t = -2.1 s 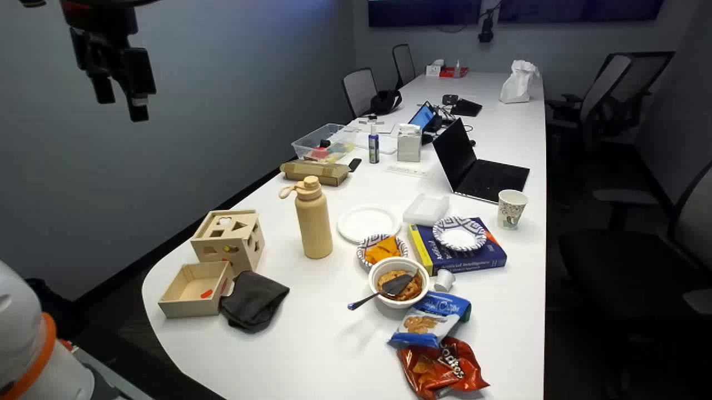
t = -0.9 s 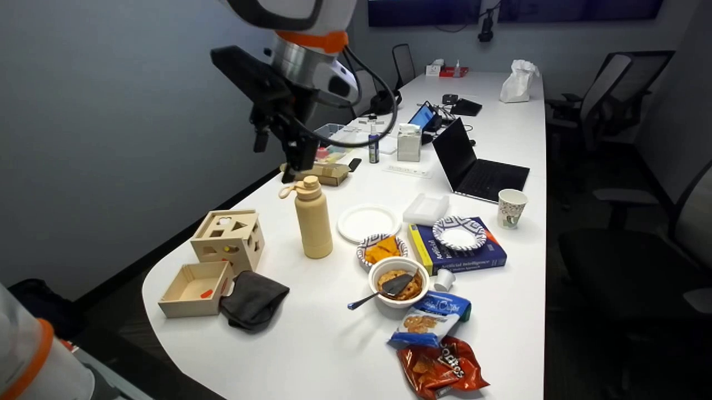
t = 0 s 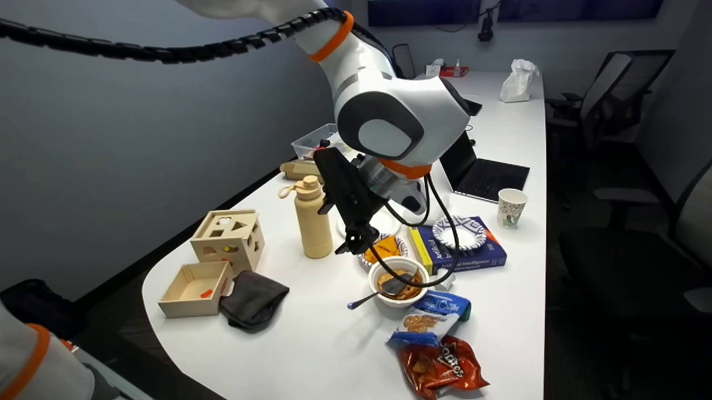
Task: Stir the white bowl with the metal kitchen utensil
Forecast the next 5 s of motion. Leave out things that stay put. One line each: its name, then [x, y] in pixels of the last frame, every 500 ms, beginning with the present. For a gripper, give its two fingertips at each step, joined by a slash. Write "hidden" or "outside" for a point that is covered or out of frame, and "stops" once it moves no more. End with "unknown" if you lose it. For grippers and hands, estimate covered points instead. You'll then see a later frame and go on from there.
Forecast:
metal serving spatula: [385, 290] [385, 290] [385, 290] [385, 290] [385, 290] [385, 290] [385, 290] hidden hidden [376, 274] [377, 273]
gripper: [338, 253]/[321, 217] [347, 264]/[332, 227] [354, 294]/[345, 254] [352, 315]/[347, 275] [350, 319]/[347, 280] [348, 319]/[346, 283] [347, 308]/[347, 295] [350, 301]/[350, 299] [346, 297]/[346, 295] [337, 287]/[337, 285] [338, 272]/[337, 271]

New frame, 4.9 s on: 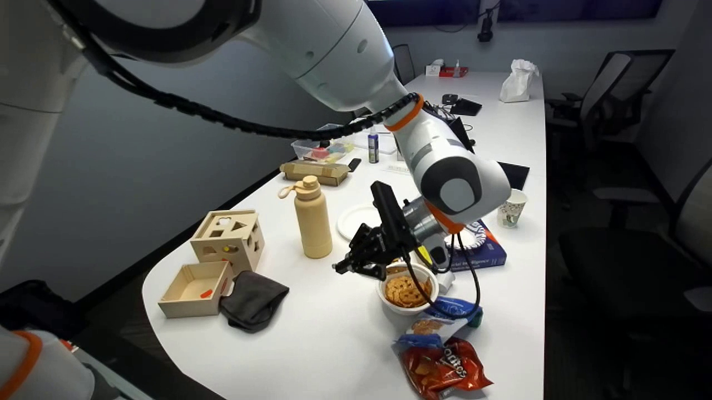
metal serving spatula: [376, 269] [381, 284] [383, 294] [386, 289] [390, 284] [397, 285] [390, 293] [382, 292] [386, 289] [406, 289] [405, 297]
white bowl of pretzels: [407, 291] [408, 291] [408, 291] [409, 293] [410, 294] [413, 294] [415, 294] [416, 296] [418, 299] [423, 296] [424, 296]
blue pretzel bag: [437, 323] [439, 324] [439, 324] [441, 329] [443, 333] [444, 336] [444, 338] [445, 347] [446, 352] stops
red Doritos bag: [444, 368] [444, 368] [444, 368] [451, 371] [458, 374] [460, 374] [461, 374] [465, 383] [467, 388] stops
gripper: [338, 273]/[338, 271] [341, 282]/[340, 281] [347, 291]/[346, 290] [341, 285]/[340, 284] [353, 283]/[352, 282] [367, 287]/[366, 286] [360, 292]/[359, 291] [346, 291]/[345, 290] [355, 289]/[354, 289] [375, 293]/[374, 292] [372, 300]/[372, 299]

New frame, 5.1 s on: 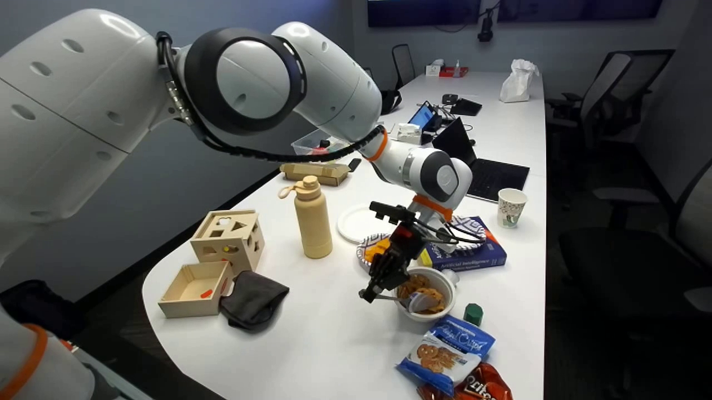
metal serving spatula: [403, 300] [395, 295] [389, 290] [386, 283] [374, 278] [364, 275] [362, 281] [369, 280] stops
white bowl of pretzels: [424, 296] [411, 293] [403, 290] stops
gripper: [368, 301]/[367, 300] [359, 299]/[358, 298] [360, 294]/[359, 293] [357, 286]/[356, 285] [346, 276]/[345, 274] [336, 268]/[335, 267] [335, 270]/[334, 269] [347, 275]/[346, 274] [345, 272]/[345, 271] [338, 266]/[337, 265] [340, 271]/[339, 270]

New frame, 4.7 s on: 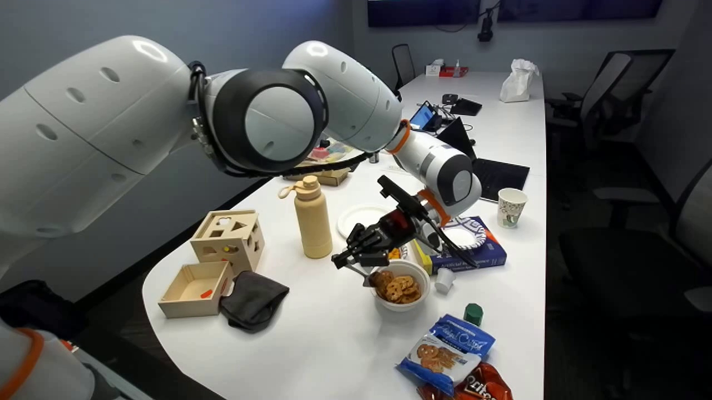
metal serving spatula: [365, 274] [375, 278] [381, 280] [378, 279] [380, 278] [387, 276] [389, 275] [389, 279] [388, 287] [384, 291] [384, 291]
gripper: [336, 266]/[336, 265] [346, 275]/[345, 274] [354, 278]/[354, 277] [346, 274]/[346, 273] [354, 278]/[354, 277] [357, 275]/[357, 274] [358, 273]/[357, 271] [361, 288]/[360, 287] [365, 299]/[363, 297] [371, 307]/[358, 286] [380, 307]/[360, 275]

